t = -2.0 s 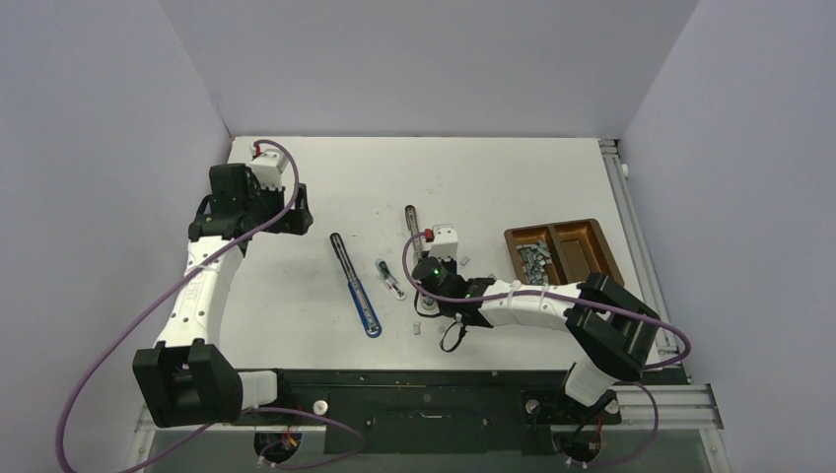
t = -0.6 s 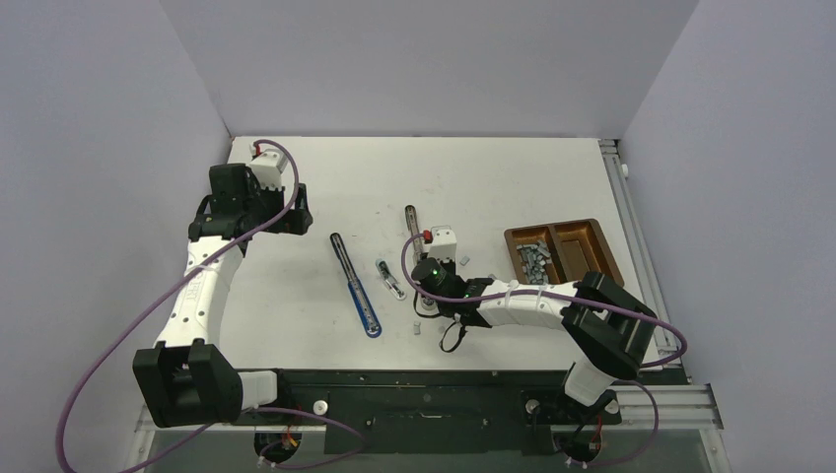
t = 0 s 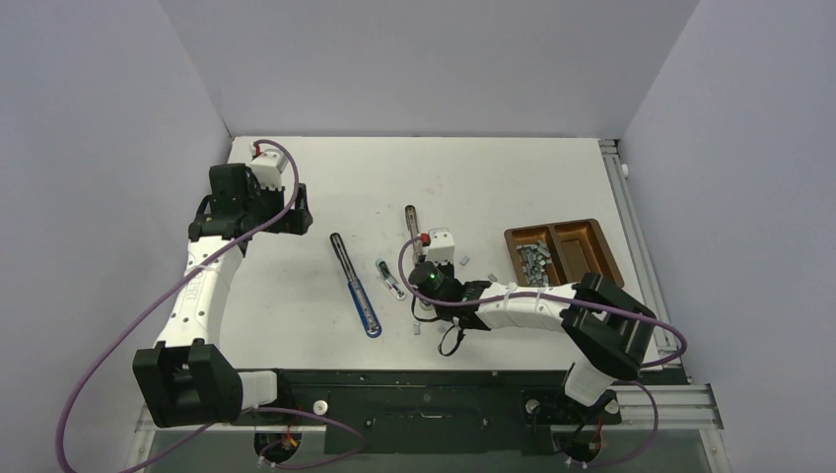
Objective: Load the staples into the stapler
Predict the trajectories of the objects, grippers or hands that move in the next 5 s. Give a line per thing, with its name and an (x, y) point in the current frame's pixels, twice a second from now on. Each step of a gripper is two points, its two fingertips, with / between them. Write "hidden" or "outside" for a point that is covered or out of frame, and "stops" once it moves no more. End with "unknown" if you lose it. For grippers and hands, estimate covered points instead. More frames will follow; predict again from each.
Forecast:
robot's right gripper: (424, 277)/(430, 277) (424, 280)/(430, 279) (425, 278)/(431, 277) (423, 275)/(429, 274) (423, 278)/(429, 278) (423, 279)/(429, 278) (425, 280)/(431, 279) (426, 280)/(432, 280) (426, 281)/(431, 280) (420, 284)/(439, 281) (442, 261)/(460, 261)

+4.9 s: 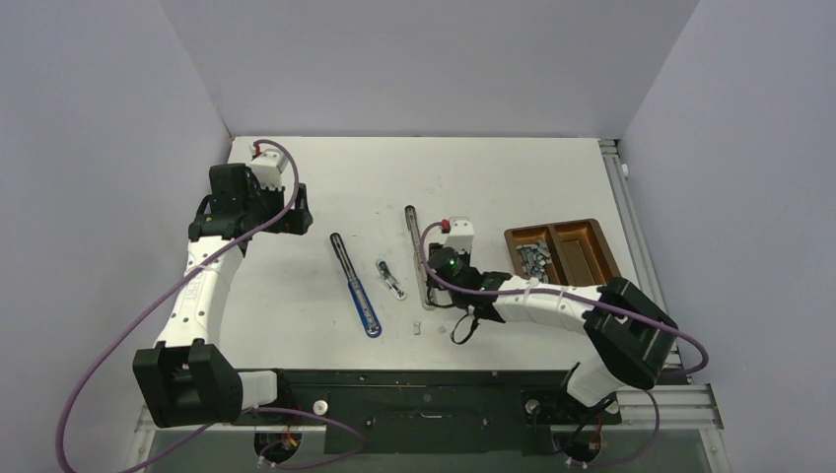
robot's right gripper: (432, 267)/(448, 266) (446, 257)/(469, 257) (451, 259)/(472, 261) (454, 258)/(470, 260) (452, 256)/(464, 257) (455, 257)/(460, 257) (456, 276)/(461, 276) (440, 279)/(445, 278) (384, 288)/(390, 286) (373, 293)/(378, 291) (365, 300)/(370, 298)

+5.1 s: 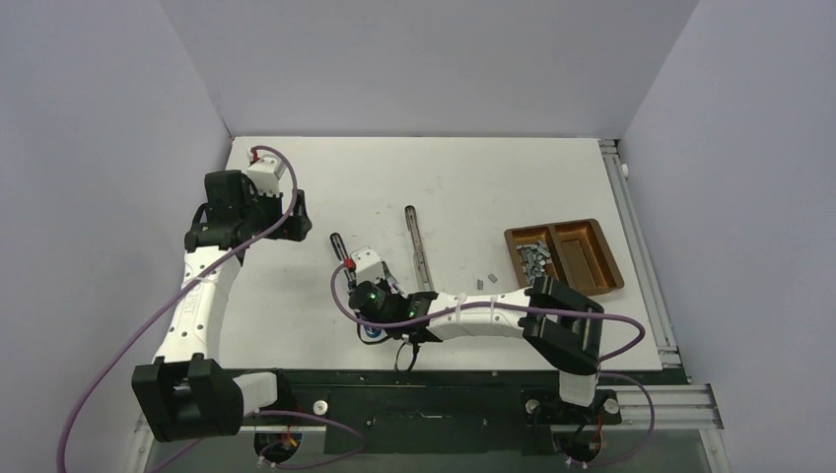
robot's right gripper: (362, 302)/(367, 300) (362, 304)/(366, 302) (362, 304)/(367, 302) (369, 299)/(374, 297) (375, 290)/(380, 287) (370, 298)/(375, 295) (367, 304)/(372, 301) (364, 305)/(369, 302) stops

